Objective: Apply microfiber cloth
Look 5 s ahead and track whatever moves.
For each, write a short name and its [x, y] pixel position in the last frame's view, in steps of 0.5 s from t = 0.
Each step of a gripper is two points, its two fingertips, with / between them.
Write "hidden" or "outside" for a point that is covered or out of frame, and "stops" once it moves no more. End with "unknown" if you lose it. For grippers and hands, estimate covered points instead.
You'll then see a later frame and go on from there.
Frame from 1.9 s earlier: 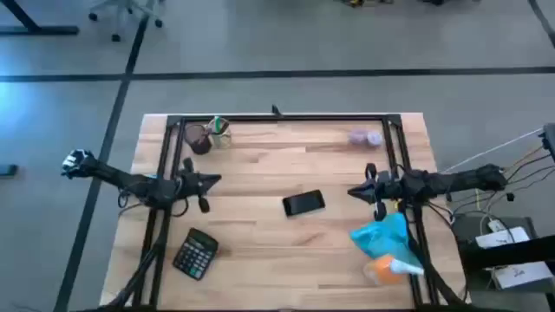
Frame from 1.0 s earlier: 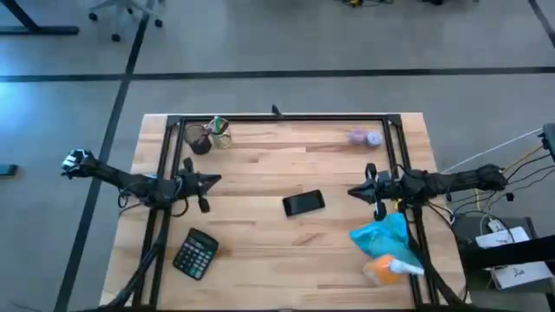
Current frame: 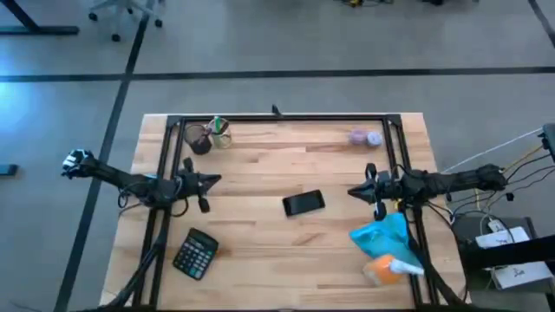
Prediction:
left gripper: [222, 176]/[222, 178] [222, 176]/[222, 178] [222, 176]/[222, 178] [222, 176]/[222, 178] [222, 176]/[222, 178] [223, 177]/[223, 179] [225, 179]/[225, 180] [228, 182]/[228, 184] [233, 189]/[233, 191] [242, 196]/[242, 198] [253, 204]/[253, 206]
right gripper: [347, 191]/[347, 192] [347, 191]/[347, 192] [374, 205]/[375, 207] [364, 195]/[365, 197] [389, 191]/[390, 193] [394, 212]/[399, 215] [399, 233]/[408, 237] [401, 249]/[412, 255] [398, 257]/[409, 268] [397, 259]/[406, 271] [396, 257]/[404, 268]

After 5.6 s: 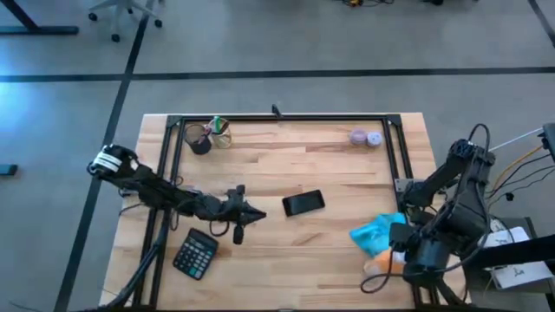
orange spray bottle: [388, 263] [364, 229] [340, 194] [316, 159] [307, 163] [298, 167] [288, 162] [285, 164] [279, 173] [259, 190] [248, 211]
left gripper: [266, 213]/[266, 216] [270, 202]/[270, 205] [274, 191]/[274, 193] [278, 179]/[278, 182] [284, 164]/[284, 175] [289, 149]/[290, 168] [291, 142]/[293, 164] [292, 144]/[294, 159] [283, 157]/[287, 169] [259, 174]/[263, 188] [247, 195]/[250, 210]
right gripper: [395, 255]/[401, 264] [369, 220]/[374, 229] [343, 184]/[347, 194] [317, 149]/[320, 159] [308, 153]/[311, 163] [298, 156]/[302, 166] [288, 152]/[293, 161] [285, 151]/[290, 161] [299, 149]/[304, 167] [301, 184]/[305, 201] [305, 204]/[308, 217]

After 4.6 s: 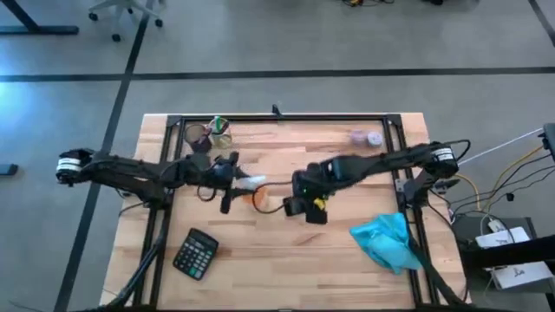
orange spray bottle: [254, 193] [248, 213] [251, 219] [253, 219] [253, 217] [253, 218] [252, 222] stops
black smartphone: [304, 203] [304, 203] [302, 202] [299, 200] [295, 195] [289, 183] stops
left gripper: [253, 178]/[258, 192] [247, 196]/[250, 211] [250, 202]/[253, 217] [254, 202]/[257, 217] [255, 200]/[258, 215] [256, 200]/[257, 216] [256, 206]/[251, 224] [248, 206]/[235, 226] [264, 157]/[265, 171] [275, 156]/[277, 165] [276, 166]/[278, 172]
right gripper: [301, 192]/[304, 210] [307, 204]/[309, 217] [310, 204]/[311, 215] [306, 200]/[308, 210] [303, 196]/[306, 207] [301, 190]/[304, 201] [308, 201]/[309, 211] [298, 209]/[299, 216] [304, 205]/[305, 212] [305, 206]/[306, 213] [297, 192]/[299, 202]

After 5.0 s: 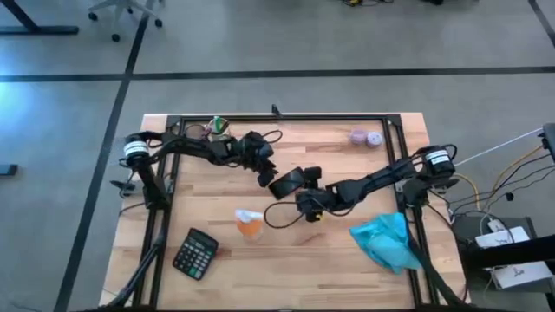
left gripper: [276, 166]/[278, 172] [280, 173]/[281, 179] [280, 174]/[281, 179] [281, 178]/[281, 184] [282, 181]/[280, 187] [281, 182]/[278, 188] [281, 184]/[276, 190] [273, 183]/[269, 191] [265, 174]/[262, 182] [251, 177]/[249, 184] [238, 196]/[235, 203]
right gripper: [297, 192]/[299, 202] [291, 191]/[294, 200] [289, 185]/[292, 195] [290, 187]/[295, 198] [289, 190]/[294, 200] [289, 192]/[292, 201] [288, 191]/[292, 198] [287, 187]/[290, 192] [288, 182]/[290, 186] [297, 174]/[297, 179] [290, 174]/[289, 178]

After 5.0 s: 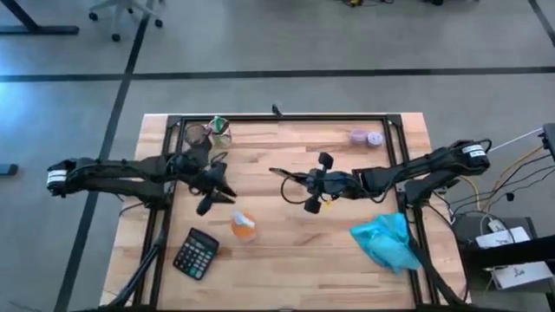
orange spray bottle: [243, 225] [250, 230] [256, 234] stops
black smartphone: [288, 175] [287, 173] [286, 170] [282, 169] [275, 167] [275, 168] [275, 169] [275, 170] [279, 174] [282, 178] [283, 179]
left gripper: [238, 196]/[235, 203] [242, 208]/[239, 215] [246, 221]/[244, 228] [245, 185]/[245, 194] [256, 170]/[257, 184] [267, 170]/[268, 185] [280, 170]/[282, 187] [285, 176]/[286, 182] [287, 181]/[288, 187] [289, 186]/[290, 191] [281, 191]/[281, 197]
right gripper: [290, 174]/[289, 178] [292, 173]/[291, 176] [294, 171]/[294, 175] [290, 169]/[290, 174] [283, 168]/[283, 172] [282, 169]/[282, 174] [282, 170]/[282, 174] [282, 170]/[281, 176] [280, 164]/[280, 177] [276, 162]/[280, 176] [276, 167]/[278, 174]

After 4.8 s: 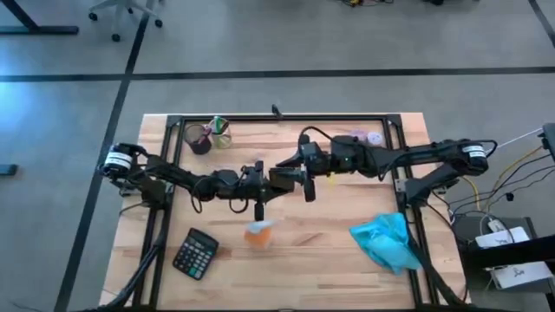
orange spray bottle: [258, 235] [258, 235] [258, 236] [268, 243] [278, 246] [278, 246] [278, 246] [278, 246] [279, 246] [281, 242] [282, 238]
black smartphone: [283, 179] [284, 179] [285, 179] [293, 200] [299, 208] [295, 192] [294, 191] [294, 190] [292, 191] [291, 193] [288, 195]
left gripper: [289, 186]/[290, 191] [269, 198]/[269, 207] [249, 210]/[248, 223] [255, 244]/[252, 251] [274, 263]/[272, 270] [263, 249]/[262, 260] [268, 234]/[266, 255] [274, 221]/[270, 249] [280, 218]/[275, 248] [286, 218]/[279, 248] [284, 214]/[280, 244]
right gripper: [276, 166]/[278, 174] [275, 168]/[277, 175] [275, 171]/[277, 175] [281, 192]/[282, 196] [287, 202]/[288, 205] [284, 183]/[285, 188] [284, 181]/[285, 186] [283, 180]/[285, 184] [282, 180]/[284, 184] [281, 183]/[282, 187] [278, 187]/[280, 191]

